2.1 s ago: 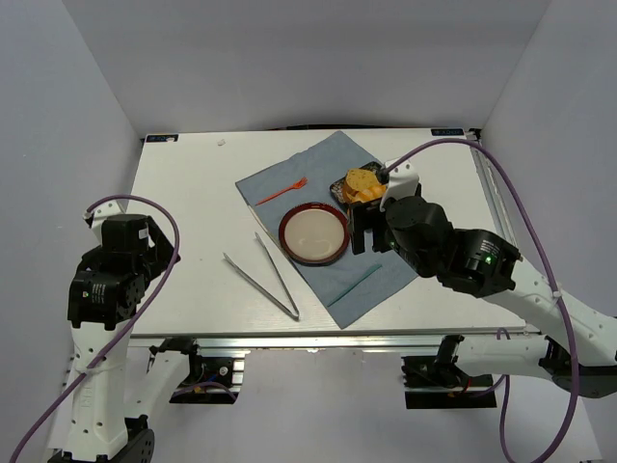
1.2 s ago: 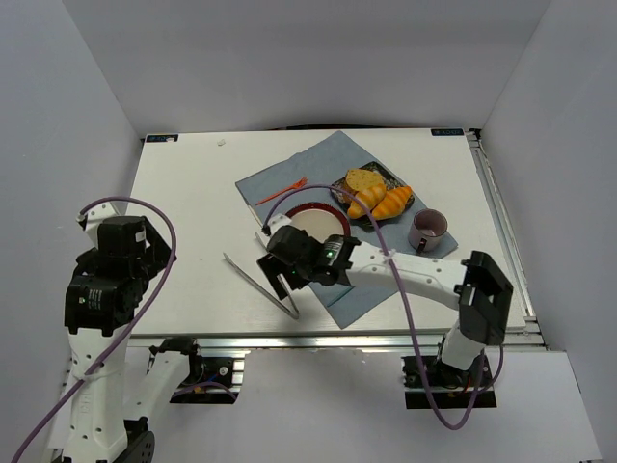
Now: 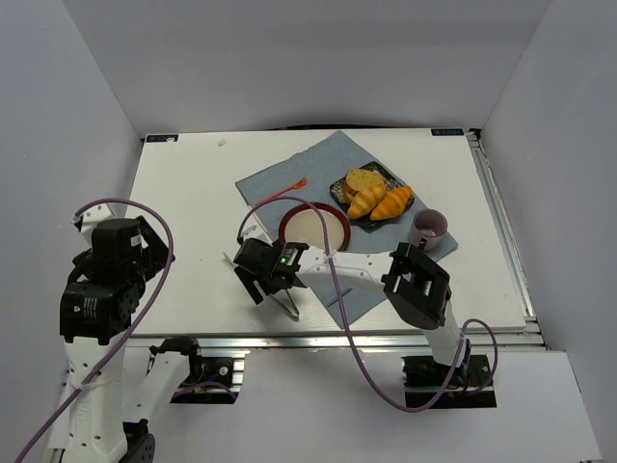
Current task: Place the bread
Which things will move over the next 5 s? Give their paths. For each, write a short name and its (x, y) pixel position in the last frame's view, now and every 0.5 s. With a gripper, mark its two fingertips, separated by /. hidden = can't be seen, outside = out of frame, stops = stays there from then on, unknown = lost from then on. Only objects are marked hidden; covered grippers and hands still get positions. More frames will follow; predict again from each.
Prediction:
metal tongs: (267, 280) (267, 279) (268, 277) (278, 257) (351, 202) (383, 197) (379, 198) (376, 200) (379, 198) (380, 195) (365, 200)
small striped croissant: (366, 201) (366, 201) (366, 201) (366, 201) hidden (366, 201) (364, 201) (363, 201) (363, 199) (361, 193) (340, 198)
robot's left gripper: (121, 272)/(158, 248) (121, 272)/(158, 248) (120, 272)/(158, 248) (93, 257)/(133, 230) (103, 262)/(143, 237) (113, 262)/(152, 238) stops
robot's right gripper: (259, 293)/(284, 275) (263, 302)/(287, 284) (270, 296)/(280, 288) (264, 272)/(279, 265) (351, 203)/(367, 206) (376, 205)/(392, 212) (372, 204)/(389, 212) (370, 208)/(386, 214) (374, 207)/(382, 210) (379, 197)/(387, 200) (360, 204)/(368, 206)

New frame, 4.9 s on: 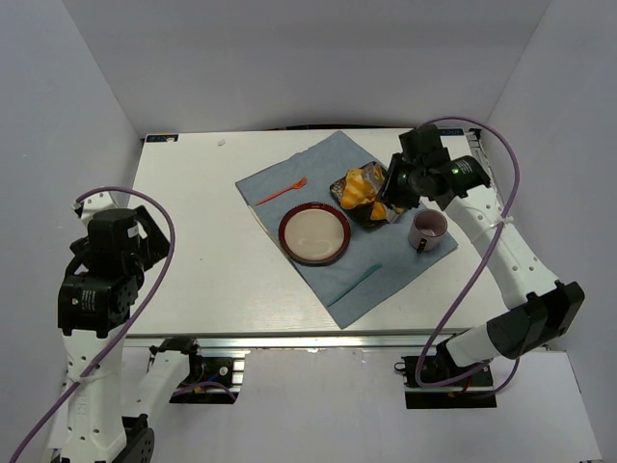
metal tongs: (381, 194) (327, 215) (325, 224) (332, 229) (334, 230) (335, 224) (308, 210) (261, 248) (264, 276) (265, 281) (266, 284)
small striped croissant: (357, 190) (298, 217) (297, 230) (306, 236) (309, 237) (314, 236) (314, 236) hidden (314, 236) stops
robot's right gripper: (375, 199)/(383, 202) (326, 222)/(333, 224) (323, 231)/(330, 233) (331, 237)/(338, 239) (331, 238)/(342, 240) (333, 232)/(351, 235) (329, 224)/(347, 227) (256, 255)/(274, 248) (265, 290)/(280, 279) (264, 303)/(285, 285) (309, 237)/(343, 230)

